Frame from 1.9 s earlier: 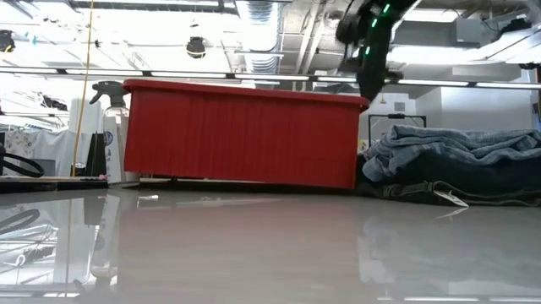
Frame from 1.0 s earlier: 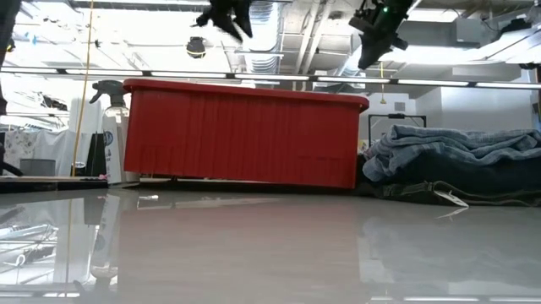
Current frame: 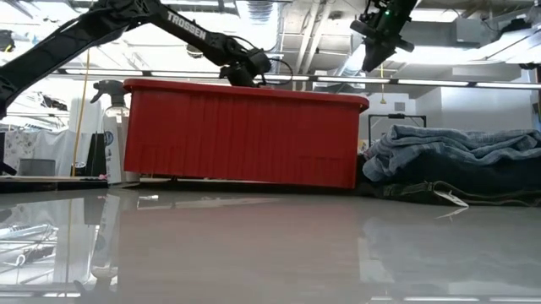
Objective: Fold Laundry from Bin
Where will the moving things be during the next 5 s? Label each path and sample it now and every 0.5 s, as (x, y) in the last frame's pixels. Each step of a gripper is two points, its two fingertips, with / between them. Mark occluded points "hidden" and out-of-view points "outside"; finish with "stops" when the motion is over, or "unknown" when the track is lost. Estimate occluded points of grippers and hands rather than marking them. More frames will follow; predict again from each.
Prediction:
light blue jeans: hidden hidden hidden hidden (251, 95) (234, 80) (219, 68) (216, 68) stops
robot's left gripper: (265, 137)/(278, 132) (251, 140)/(266, 137) (251, 146)/(263, 144) (272, 111)/(272, 111) outside outside outside outside outside outside outside
robot's right gripper: (365, 68)/(370, 69) (366, 68)/(371, 70) (367, 69)/(372, 70) (367, 69)/(371, 70) (371, 70)/(375, 71) (334, 40)/(335, 43) (298, 20)/(299, 20) (261, 67)/(273, 65) (255, 83)/(259, 82) (263, 97)/(268, 97) (268, 116)/(270, 116)

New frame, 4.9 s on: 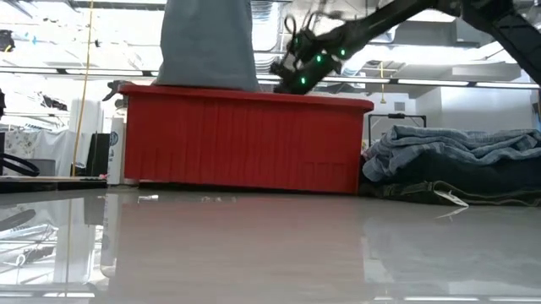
light blue jeans: (211, 68) (216, 66) (266, 49) (328, 58) (390, 68) (369, 105) (236, 121) (242, 126) (216, 127) (151, 121) (141, 122)
robot's right gripper: (264, 113)/(268, 112) (275, 79)/(275, 79) outside outside outside outside outside outside outside outside outside

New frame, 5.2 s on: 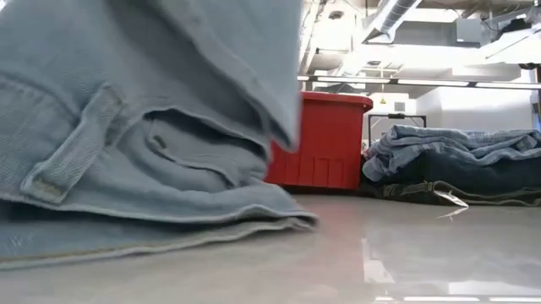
light blue jeans: (144, 125) (231, 155) (283, 175) (283, 178) (283, 182) (283, 182) (283, 182) (283, 182) (283, 181) (281, 179) (299, 169)
robot's left gripper: outside outside outside outside outside outside (131, 36)/(123, 4) (66, 156)/(67, 141) (35, 197)/(38, 183) outside (106, 120)/(106, 120)

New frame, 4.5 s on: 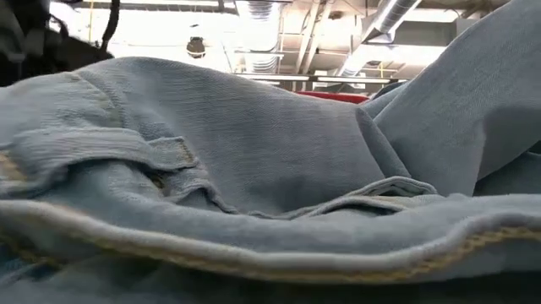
light blue jeans: (281, 179) (299, 169) (316, 160) (330, 152) (330, 152) (330, 152) (322, 148) (297, 140) (268, 128) (254, 122) (248, 123)
robot's left gripper: outside (106, 120)/(106, 120) (148, 74)/(146, 75) (115, 0)/outside (80, 120)/(38, 129) (41, 184)/outside outside outside outside outside outside
robot's right gripper: outside outside outside outside/(529, 66) outside/(527, 66) outside/(529, 64) outside/(529, 63) outside outside outside outside

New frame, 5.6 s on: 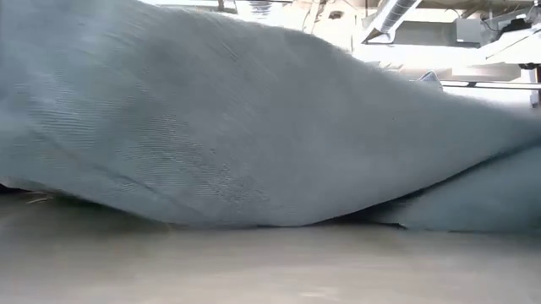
light blue jeans: (245, 125) (265, 113) (242, 133) (228, 143) (228, 148) (228, 149) (228, 147) (228, 144) (228, 145) (232, 139) (249, 116)

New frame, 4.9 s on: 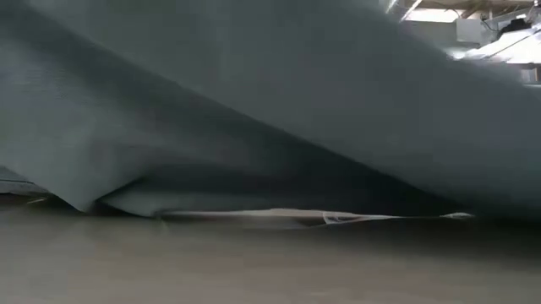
light blue jeans: (249, 115) (251, 128) (258, 177) (266, 191) (273, 204) (276, 205) (277, 203) (279, 201) (280, 199) stops
robot's left gripper: outside outside outside outside outside (102, 90)/(107, 87) (95, 165)/(103, 168) (130, 188)/(137, 195) (179, 110)/(188, 102) (171, 11)/outside (161, 15)/outside
robot's right gripper: outside outside outside outside outside outside outside outside outside outside (497, 22)/(527, 35)

